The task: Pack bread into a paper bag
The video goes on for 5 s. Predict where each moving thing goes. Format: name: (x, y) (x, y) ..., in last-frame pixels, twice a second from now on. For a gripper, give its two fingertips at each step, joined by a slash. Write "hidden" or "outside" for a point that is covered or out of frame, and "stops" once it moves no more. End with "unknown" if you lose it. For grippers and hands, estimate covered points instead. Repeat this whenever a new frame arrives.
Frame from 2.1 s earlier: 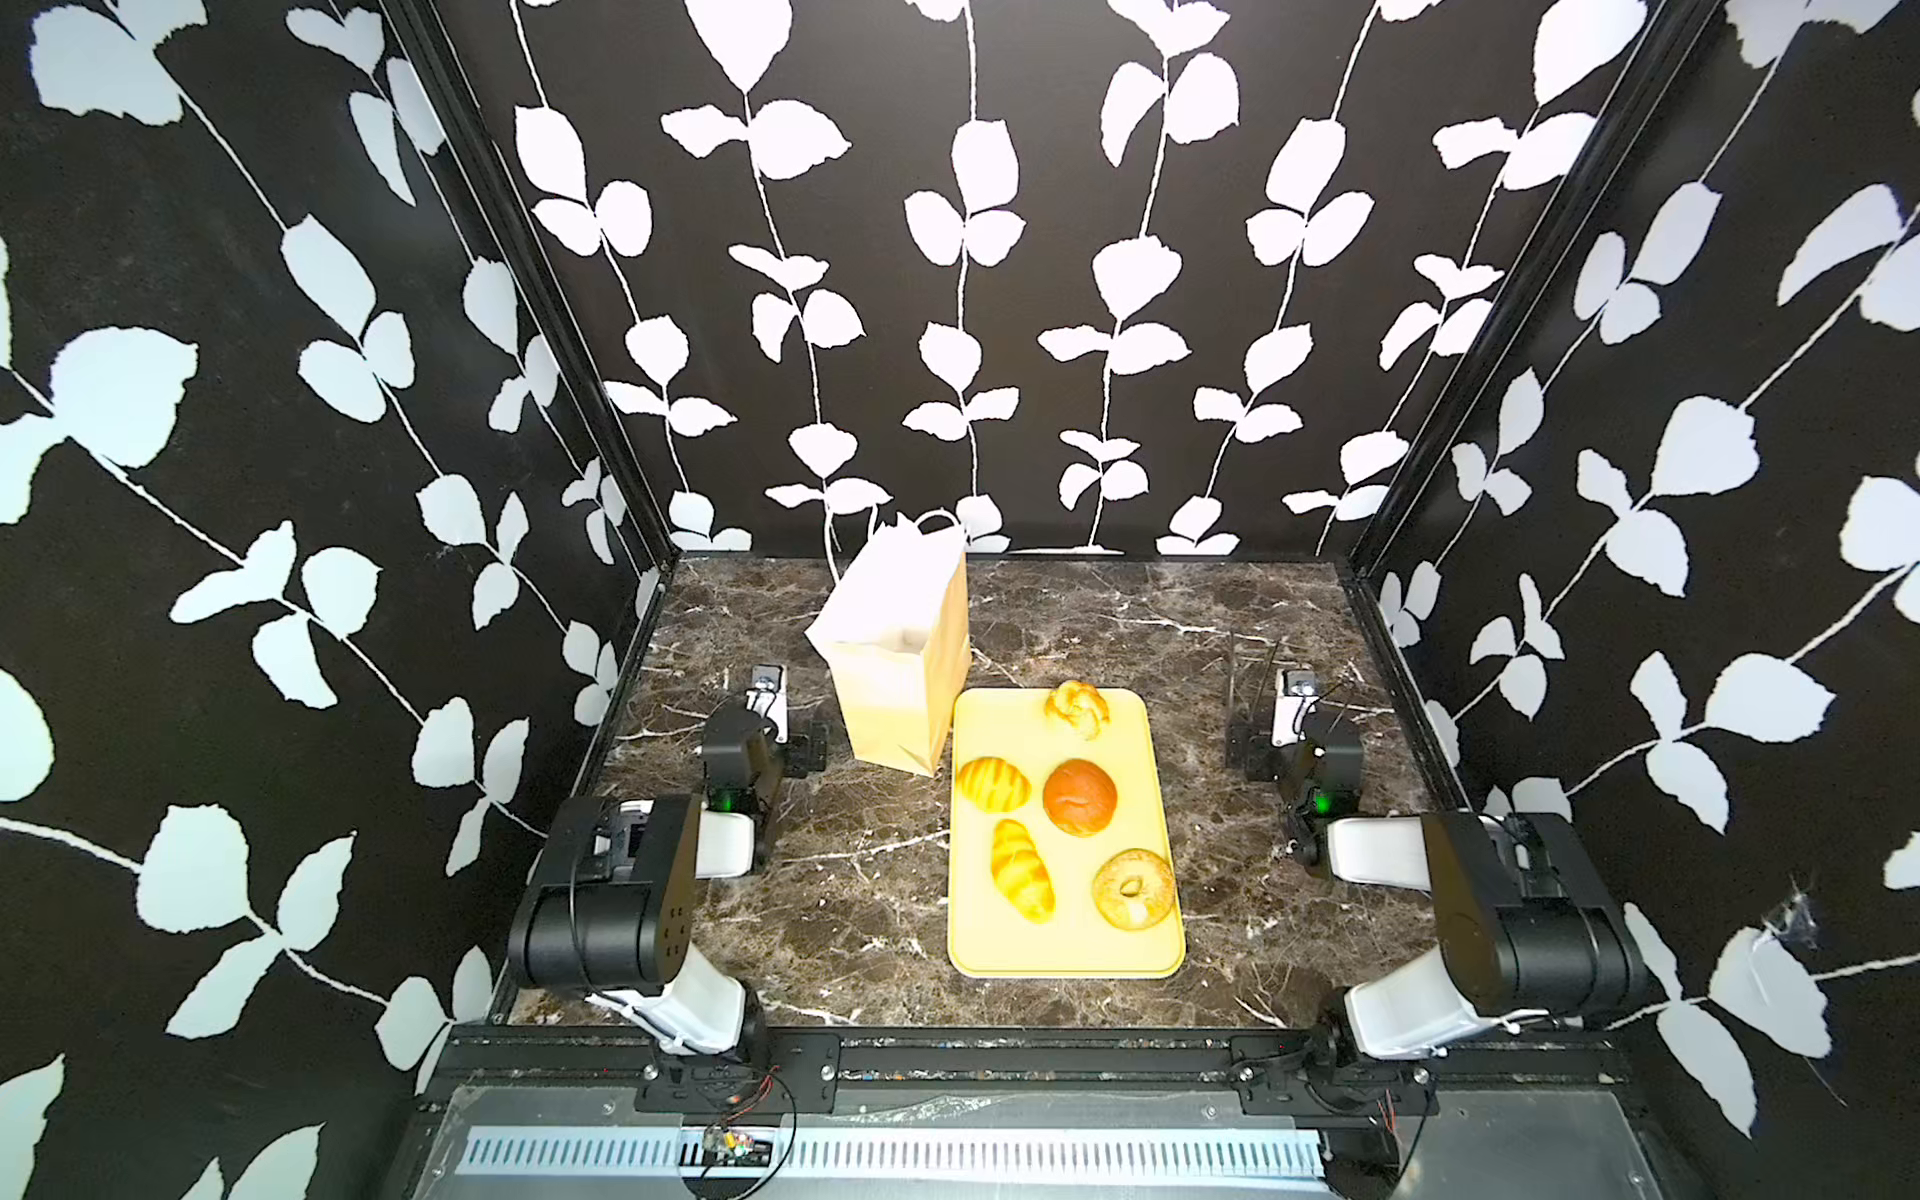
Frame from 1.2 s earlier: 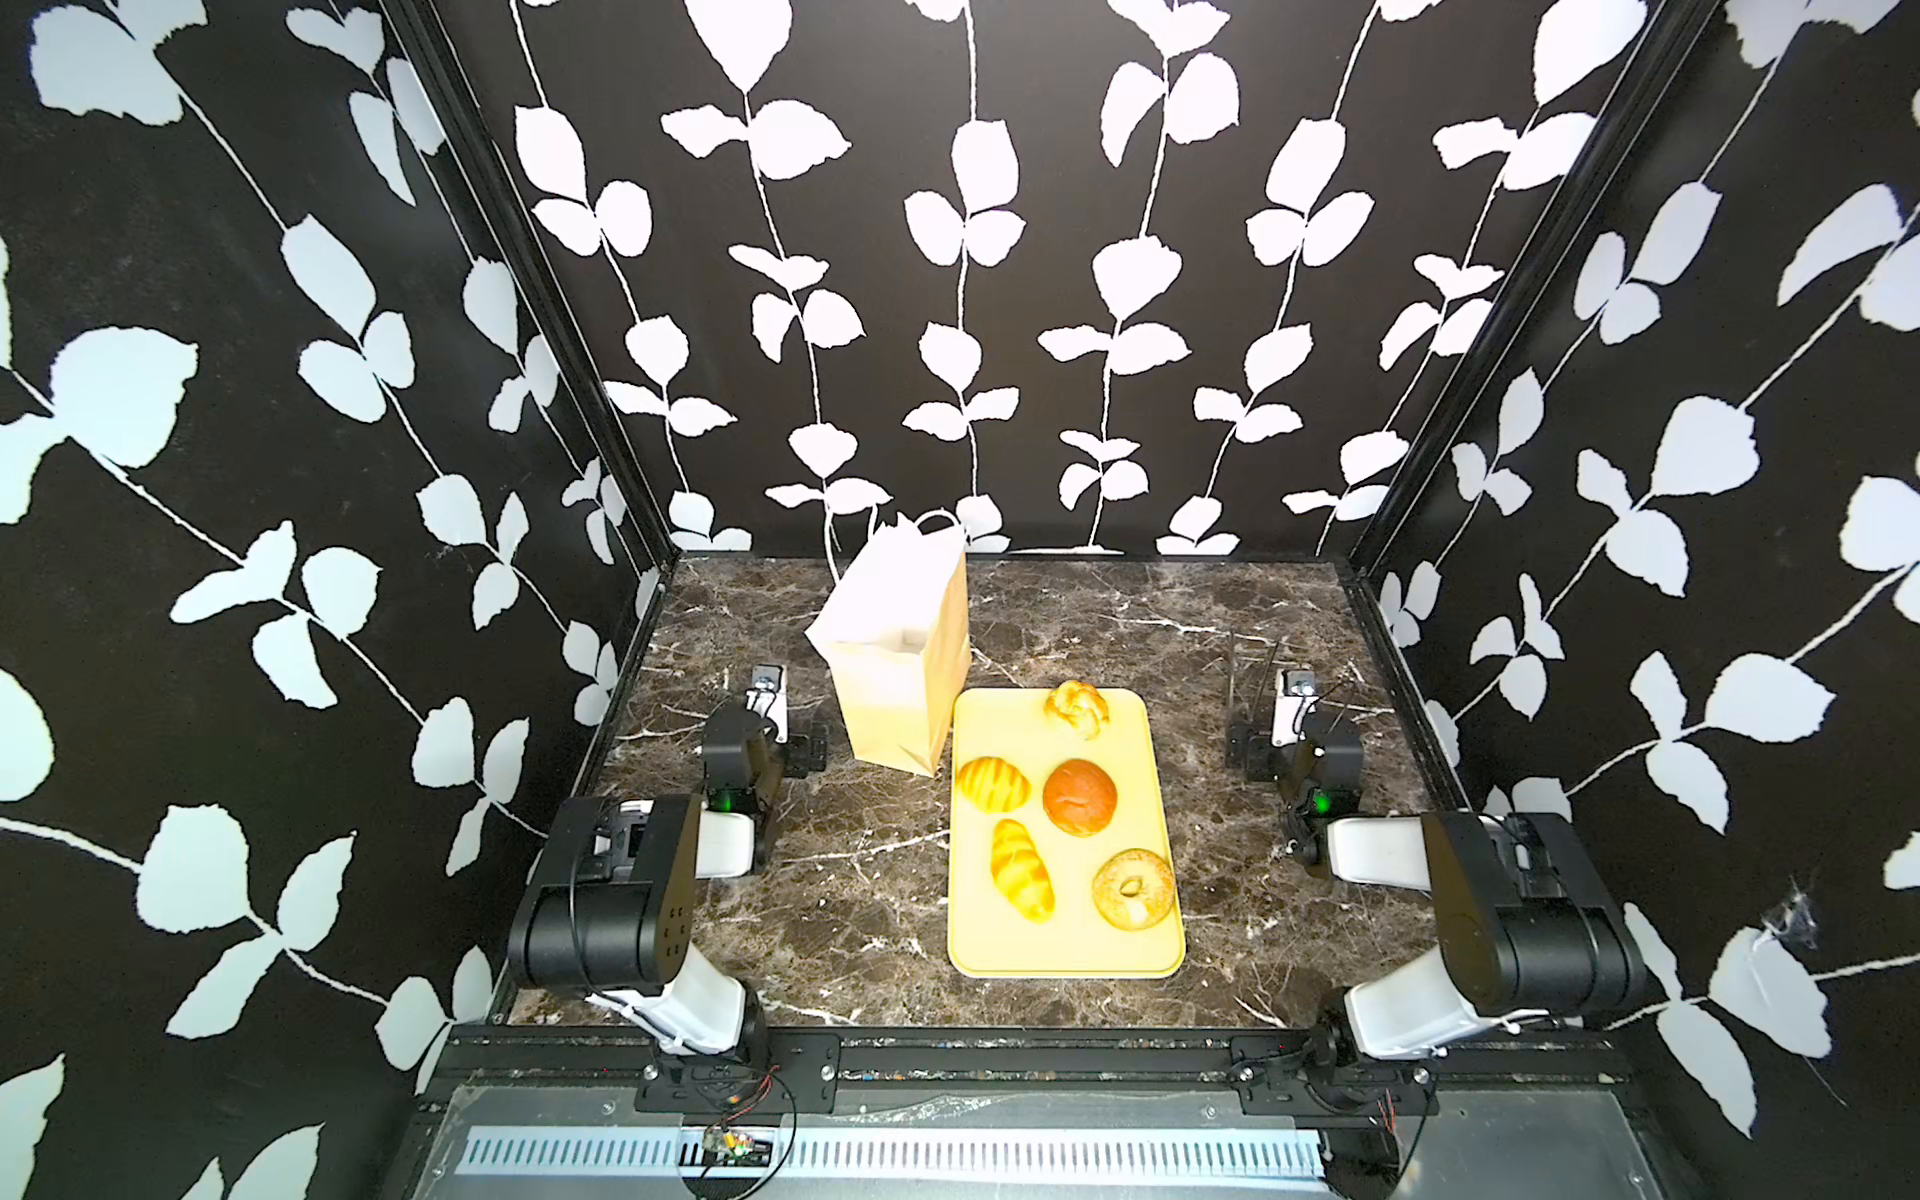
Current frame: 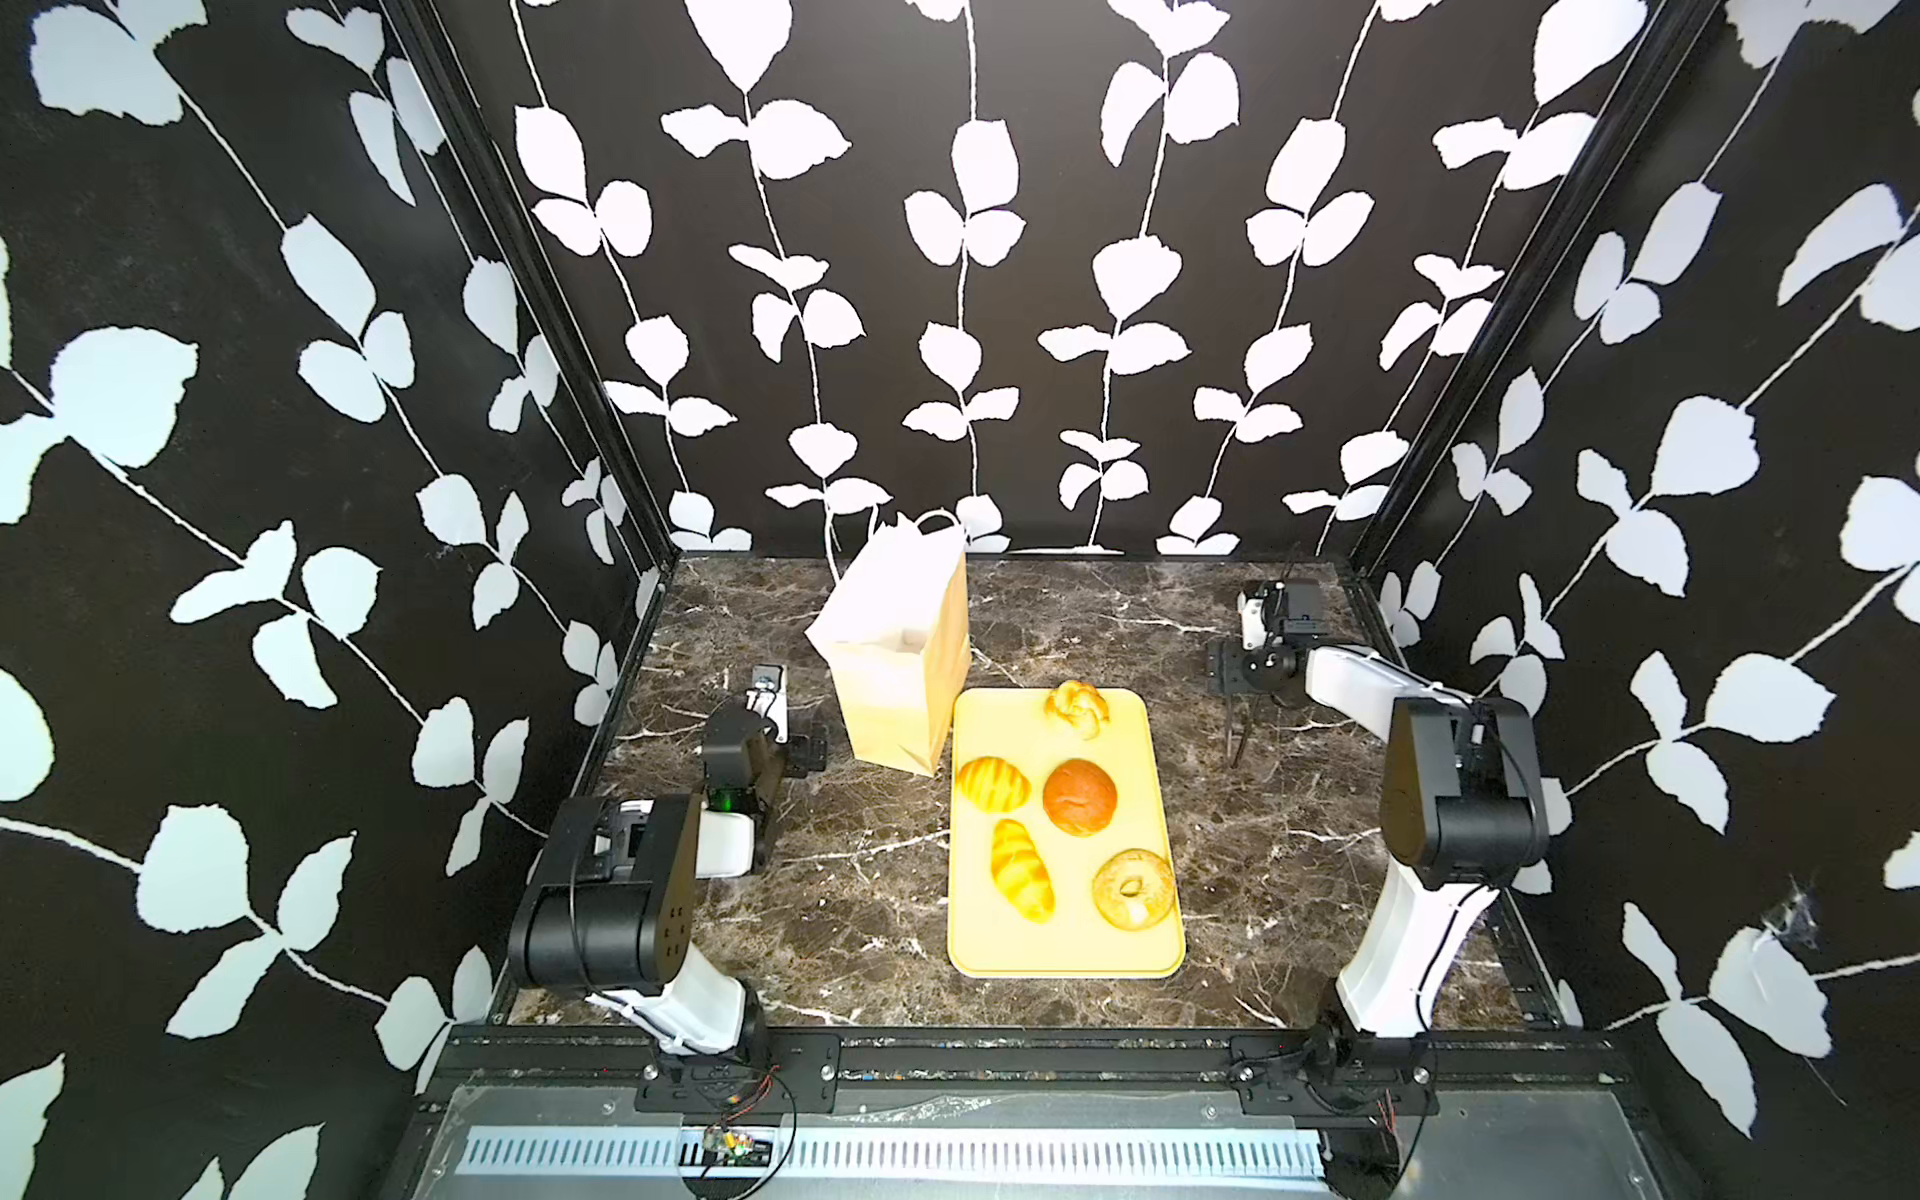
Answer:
metal tongs: (1239, 702) (1239, 702) (1242, 702) (1239, 668) (1245, 688) (1206, 754) (1164, 762) (1144, 731) (1129, 735) (1114, 716) (1075, 681)
knotted bread roll: (1077, 708) (1077, 708) (1077, 708) (1077, 708) (1077, 708) (1077, 708) (1077, 708) (1077, 708) (1074, 705) (1051, 682) (991, 635)
robot's right gripper: (1207, 669)/(1264, 670) (1206, 694)/(1250, 696) (1223, 702)/(1238, 703) (1217, 671)/(1235, 672) (1224, 684)/(1233, 685) (1188, 766)/(1203, 770) (1143, 767)/(1164, 772) (1125, 731)/(1148, 737) (1117, 742)/(1132, 745) (1104, 732)/(1109, 733) (1053, 706)/(1057, 706)

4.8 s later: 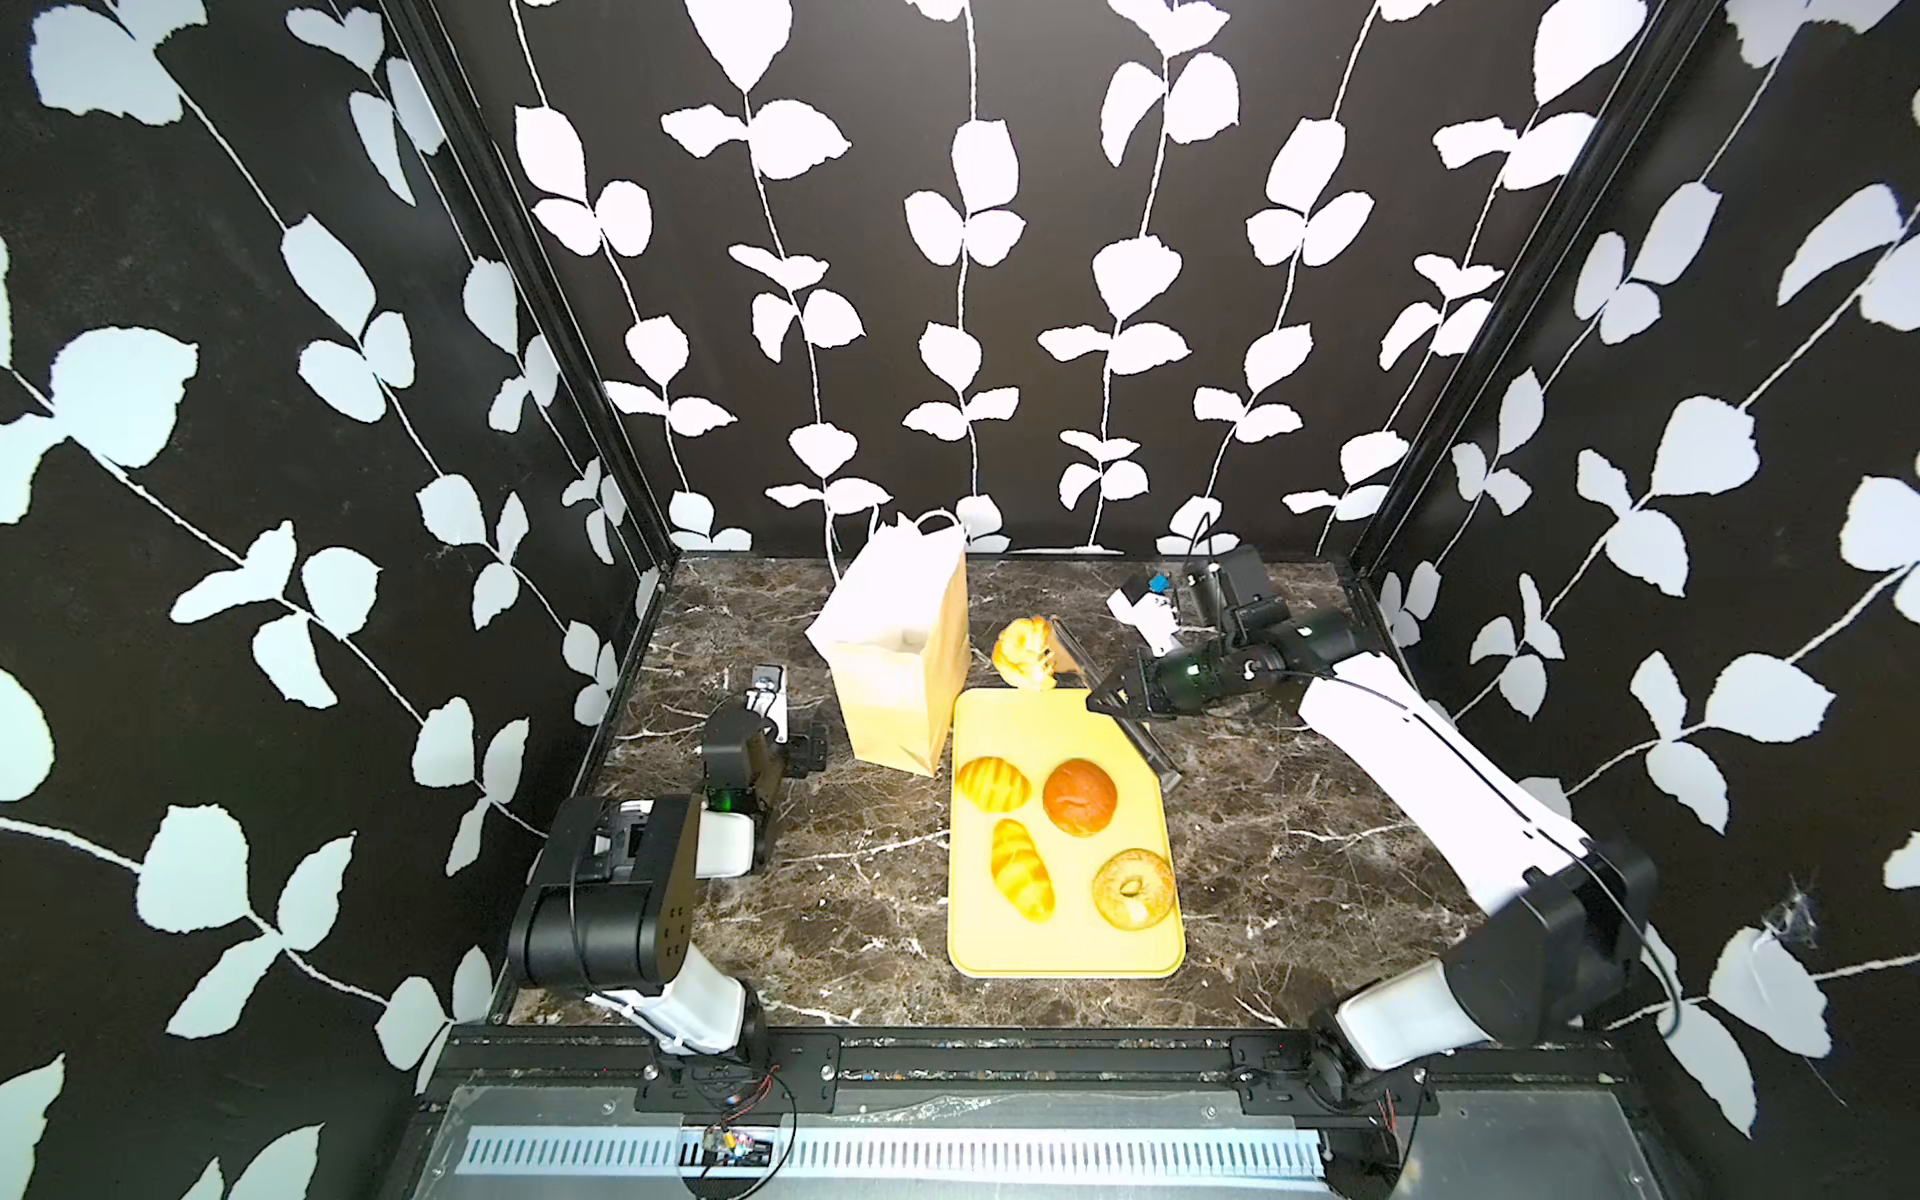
metal tongs: (1107, 693) (1028, 662) (973, 643) (969, 645) (970, 641) (1005, 647) (1093, 752) (1150, 819) (1144, 815) (1137, 822) (1131, 828)
knotted bread roll: (1029, 651) (934, 611) (872, 591) (876, 606) hidden hidden hidden hidden hidden hidden hidden
robot's right gripper: (1088, 705)/(1093, 706) (999, 683)/(1004, 682) (936, 653)/(941, 652) (947, 655)/(956, 652) (944, 652)/(958, 648) (985, 650)/(999, 645) (1099, 804)/(1115, 803) (1126, 818)/(1144, 820) stops

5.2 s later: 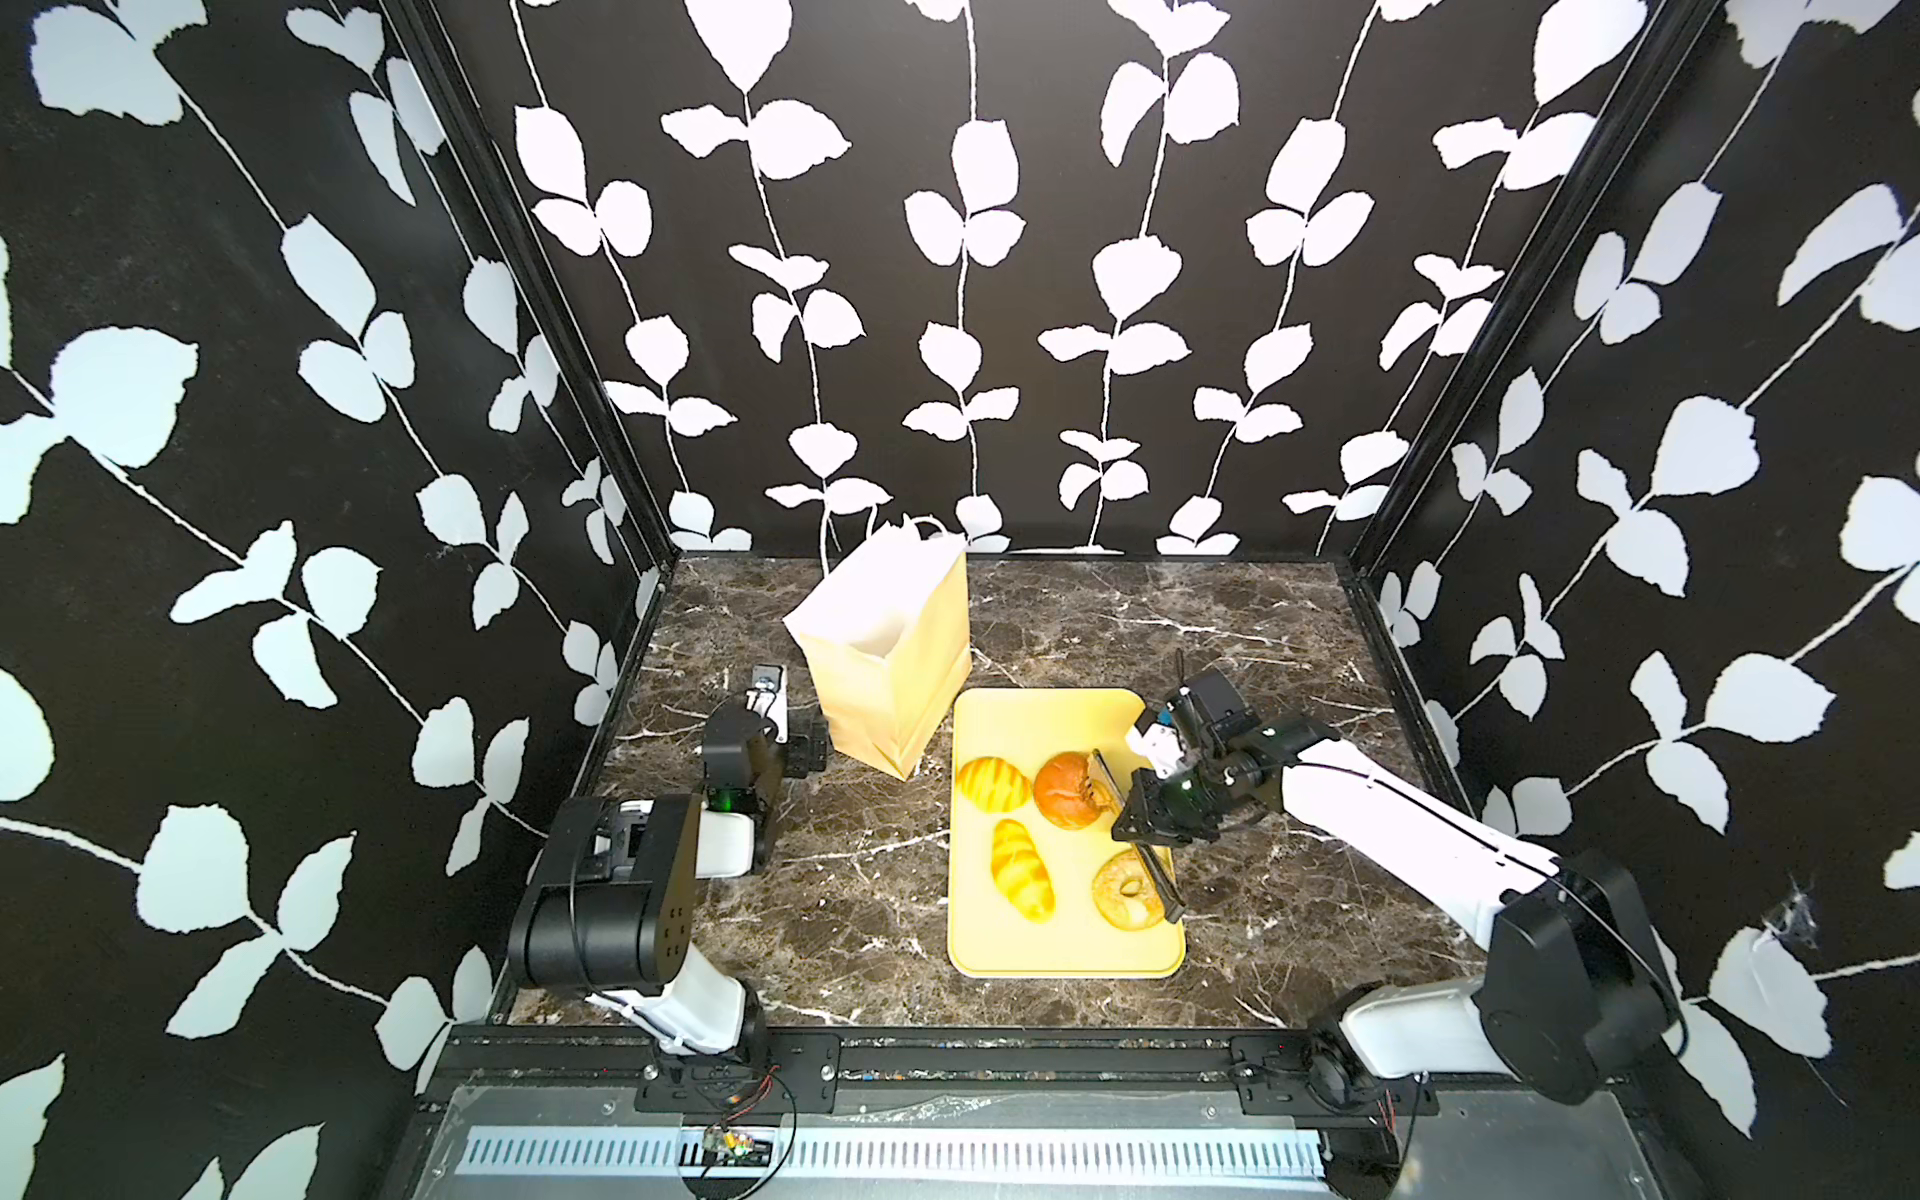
metal tongs: (1128, 831) (1119, 796) (1105, 733) (1118, 792) (1107, 785) (1109, 773) (1104, 772) (1100, 763) (1064, 704) (990, 639) (948, 642)
round brown bun: (1071, 789) (1055, 763) (1019, 718) (1044, 732) (1041, 732) (1041, 732) (1040, 732) (1037, 715) (991, 648) (897, 576) (864, 597)
robot's right gripper: (1115, 835)/(1122, 836) (1103, 782)/(1109, 783) (1086, 731)/(1092, 731) (1099, 793)/(1115, 796) (1082, 789)/(1105, 793) (1089, 778)/(1112, 783) (1082, 774)/(1099, 780) (1090, 777)/(1095, 779) (1048, 708)/(1053, 708) (970, 649)/(975, 649) (927, 653)/(933, 652)

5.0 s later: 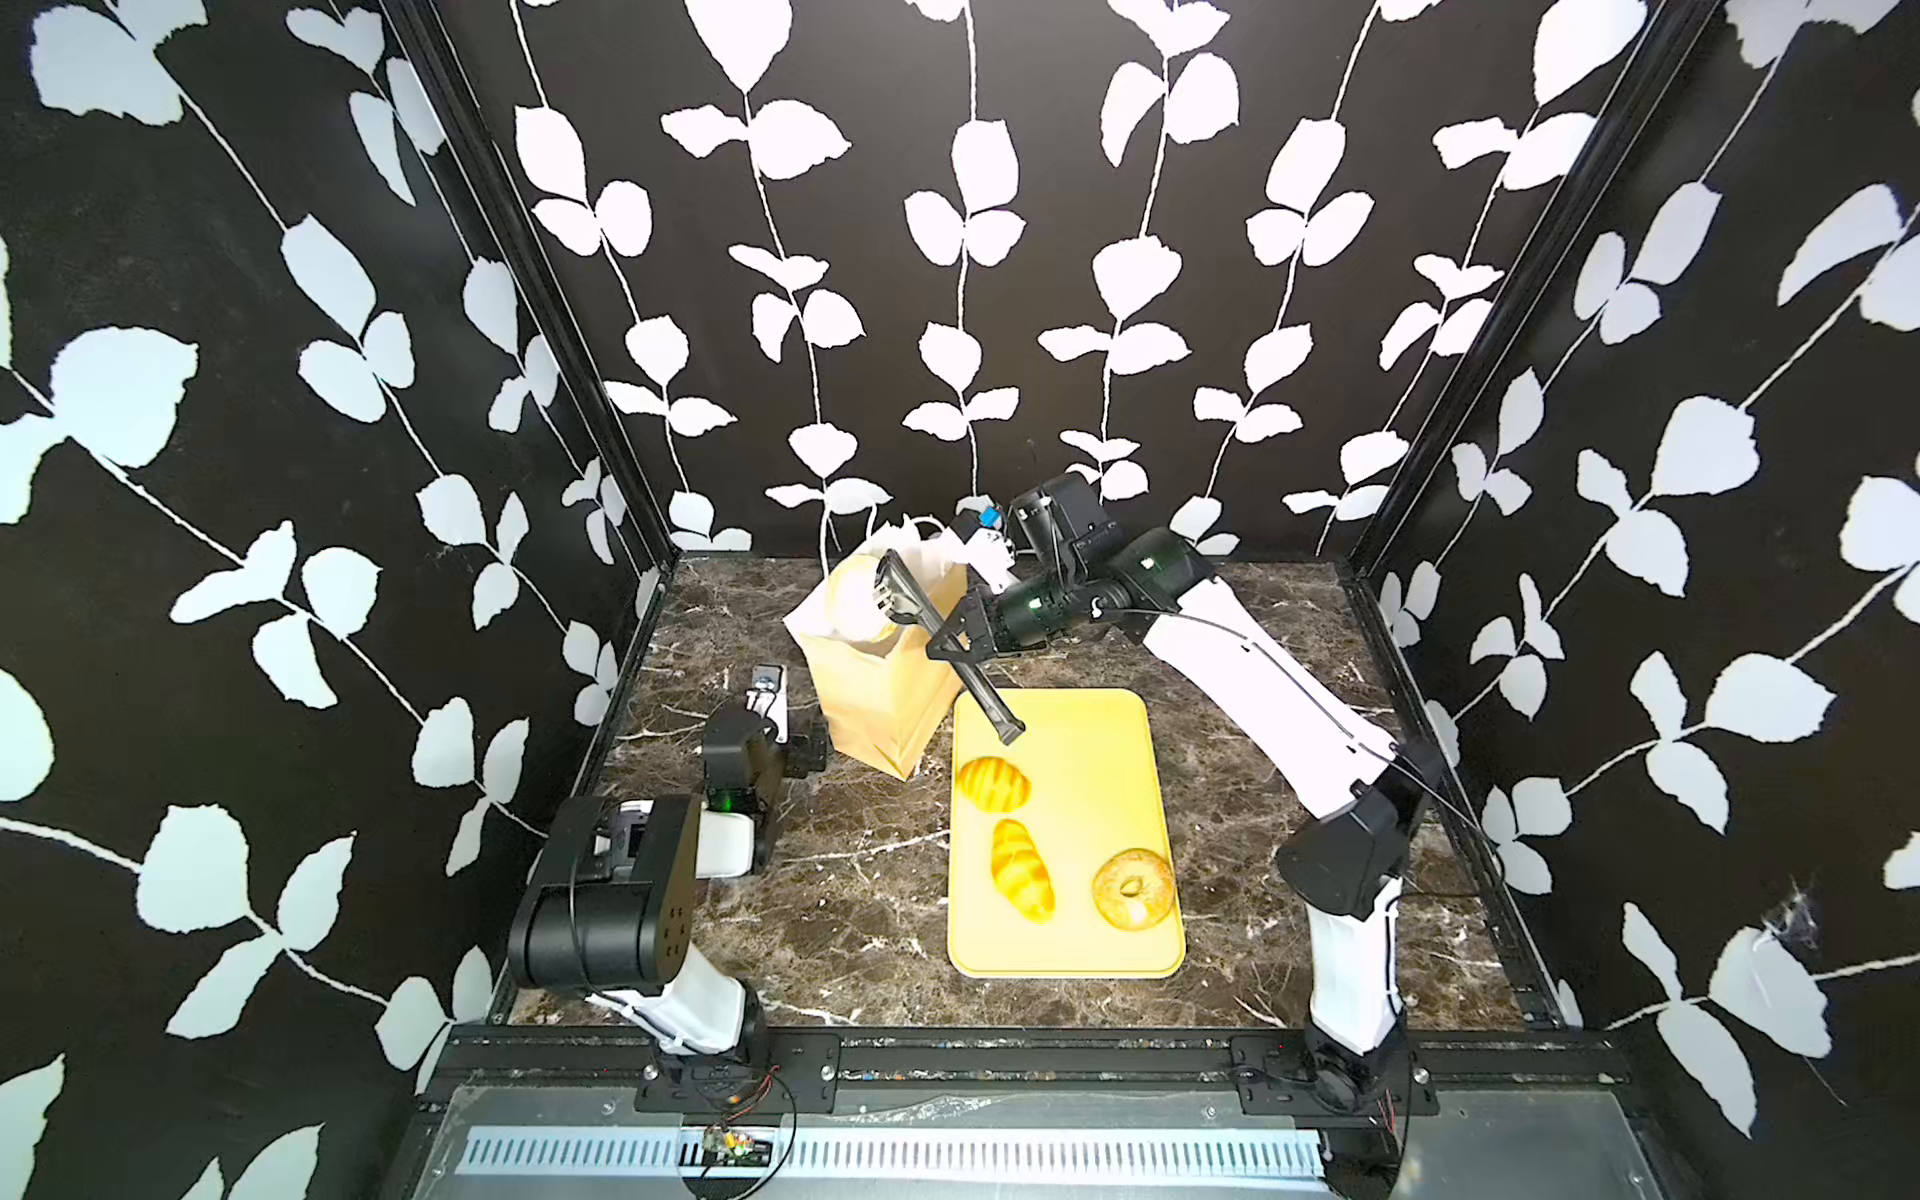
metal tongs: (948, 642) (942, 639) (991, 680) (1049, 759) (1055, 815) (1064, 812) (1048, 801) (1038, 801) (1038, 802) (1035, 806) (1031, 767)
round brown bun: (864, 597) (864, 639) hidden hidden hidden hidden hidden hidden hidden hidden hidden
small striped bread roll: (993, 783) (993, 783) (993, 783) (993, 783) (993, 783) (993, 783) (992, 782) (990, 779) (990, 777) (990, 774) (987, 722)
robot's right gripper: (927, 653)/(933, 652) (920, 649)/(932, 648) (944, 667)/(957, 666) (1030, 790)/(1045, 789) (1031, 821)/(1048, 822) (1042, 812)/(1061, 813) (1026, 804)/(1046, 805) (1020, 811)/(1040, 813) (1023, 812)/(1034, 813) (1019, 817)/(1026, 818) (1023, 777)/(1028, 777)

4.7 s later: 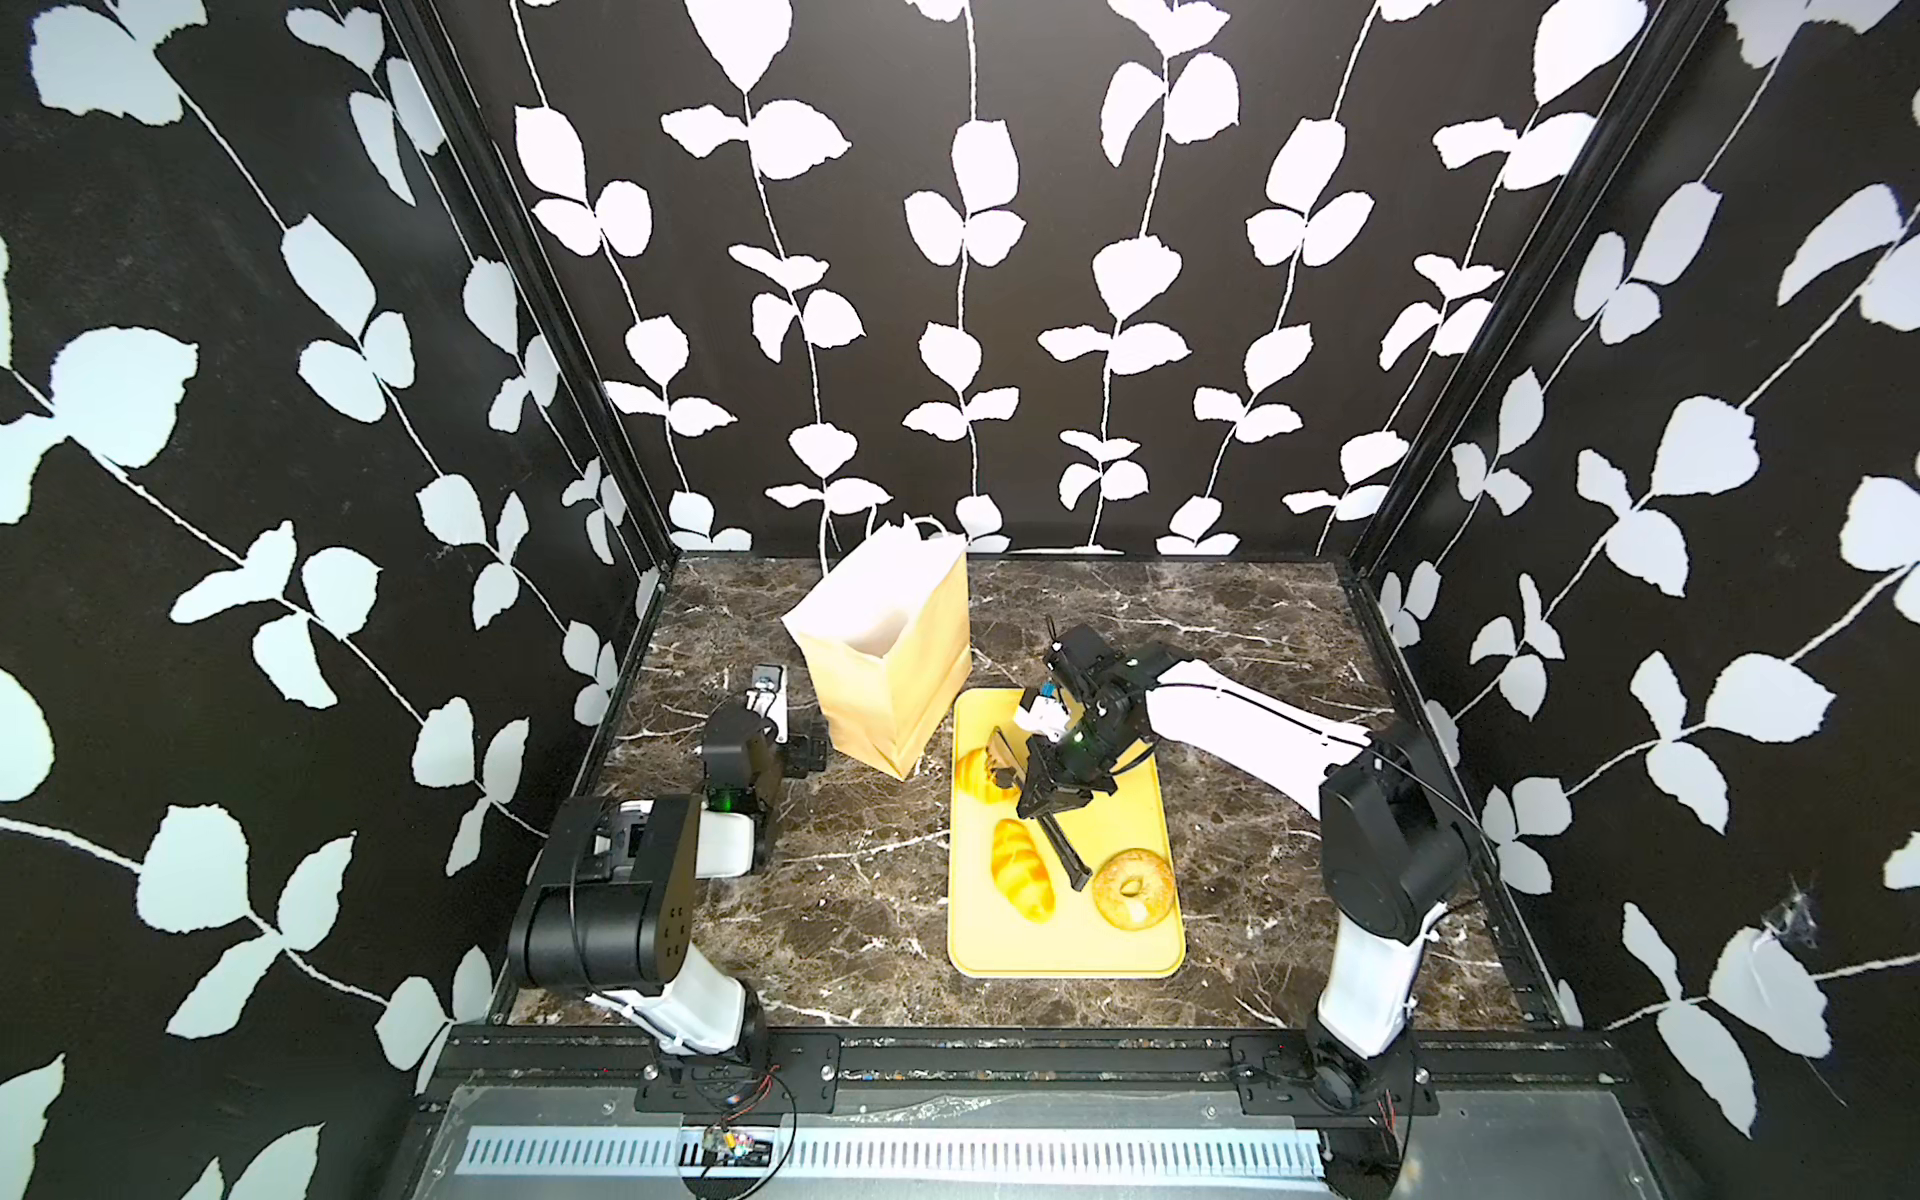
metal tongs: (1035, 804) (1029, 749) (1008, 691) (960, 653) (920, 645) (945, 680) (1006, 745) (1065, 820) (1077, 878) (1072, 896) (1070, 907)
small striped bread roll: (990, 774) (986, 696) (962, 625) (905, 591) (865, 591) hidden hidden hidden hidden hidden hidden
robot's right gripper: (1020, 815)/(1026, 815) (1020, 757)/(1026, 758) (992, 701)/(997, 701) (929, 649)/(934, 649) (899, 659)/(903, 659) (888, 655)/(900, 655) (922, 678)/(934, 678) (1040, 830)/(1054, 830) (1056, 889)/(1073, 890) (1050, 907)/(1068, 908) (1054, 928)/(1072, 927)

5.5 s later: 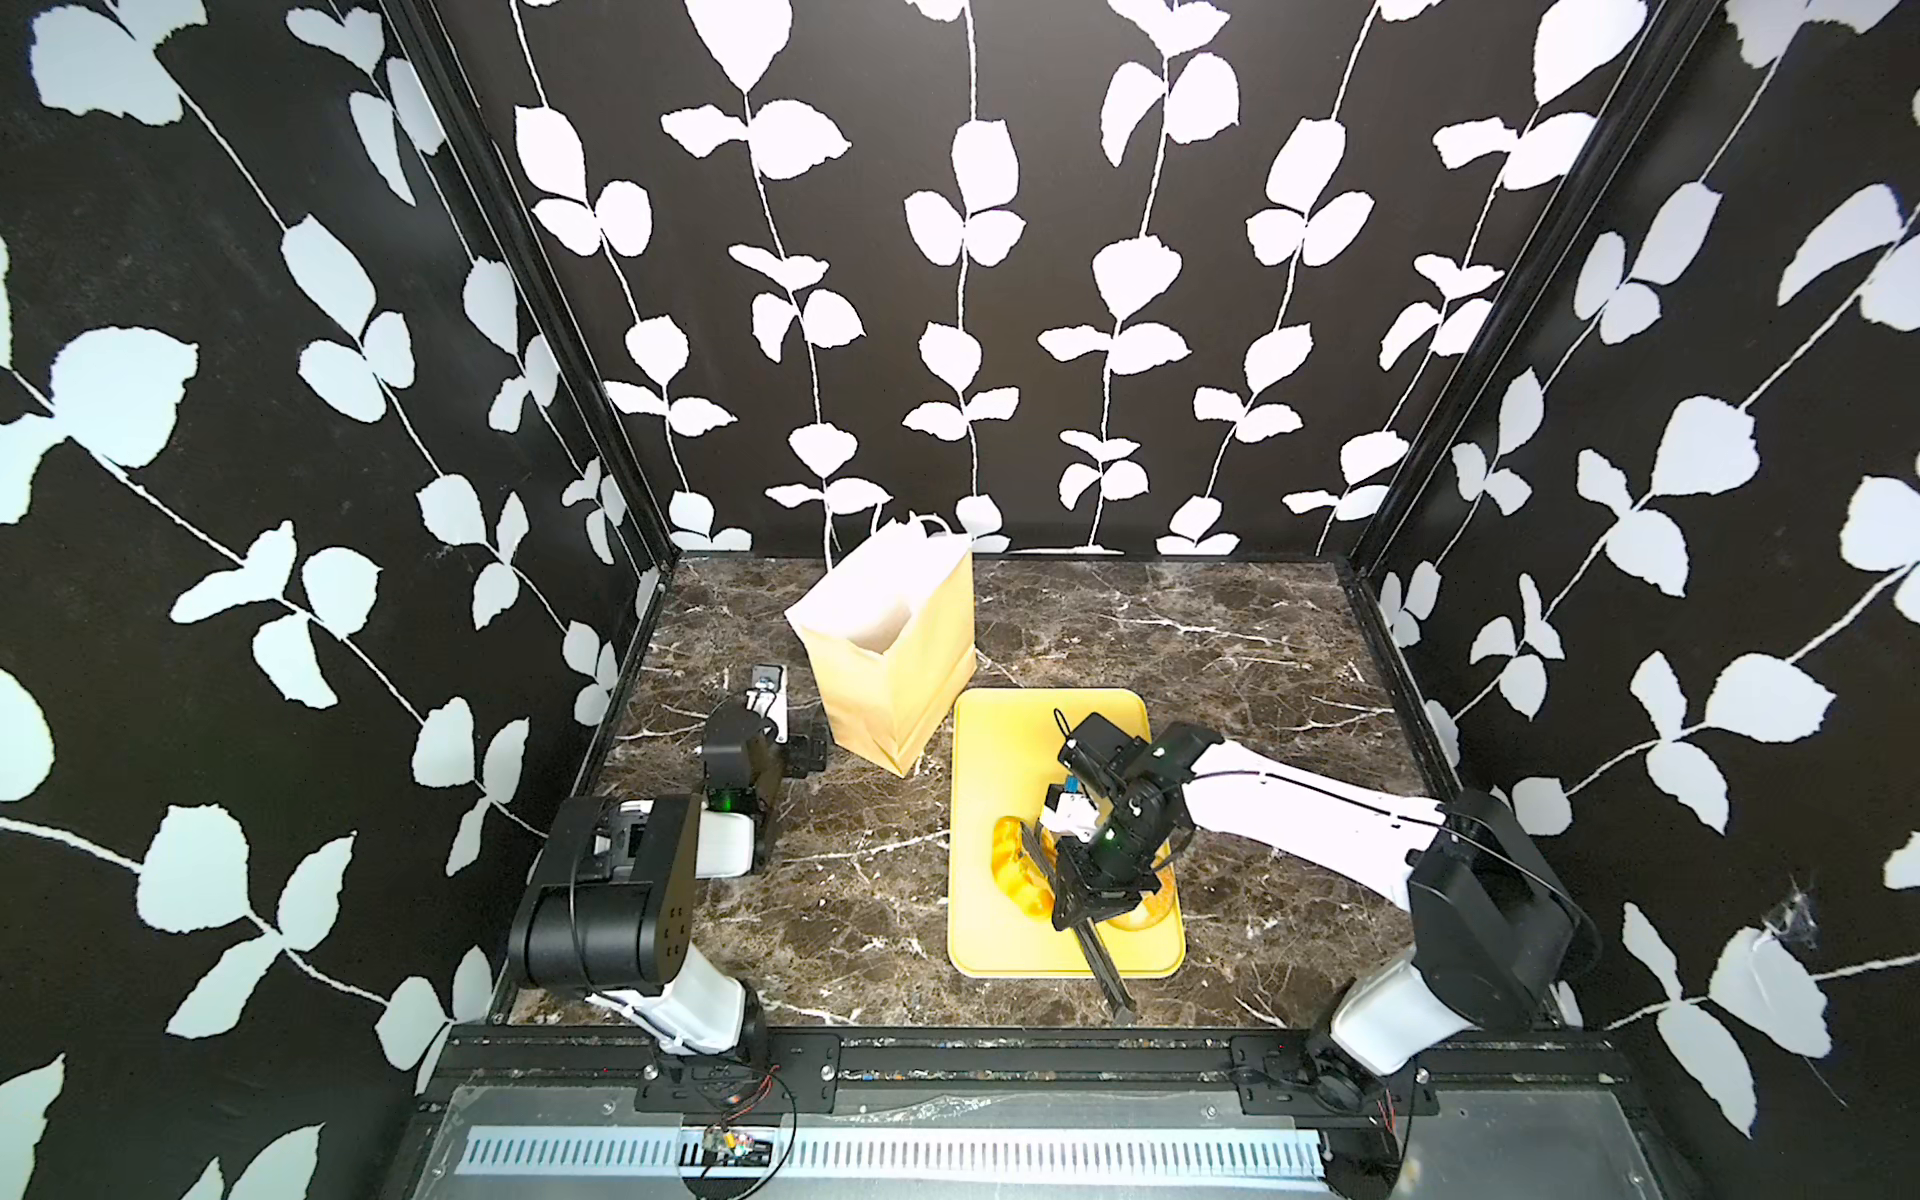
metal tongs: (1074, 915) (1058, 921) (1054, 908) (1060, 906) (1066, 918) (1058, 926) (1046, 907) (1003, 812) (946, 735) (910, 682) (903, 660)
long striped croissant: (1020, 867) (1013, 863) (1012, 862) (1014, 864) (1013, 863) (1011, 861) (1011, 839) (968, 724) (907, 647) (873, 594) (873, 567)
robot's right gripper: (1056, 927)/(1074, 926) (1047, 935)/(1055, 934) (1032, 903)/(1038, 902) (1046, 920)/(1066, 918) (1050, 929)/(1073, 927) (1045, 941)/(1059, 940) (1043, 930)/(1054, 929) (996, 823)/(1006, 822) (925, 717)/(934, 715) (899, 684)/(907, 683) (887, 663)/(894, 662)

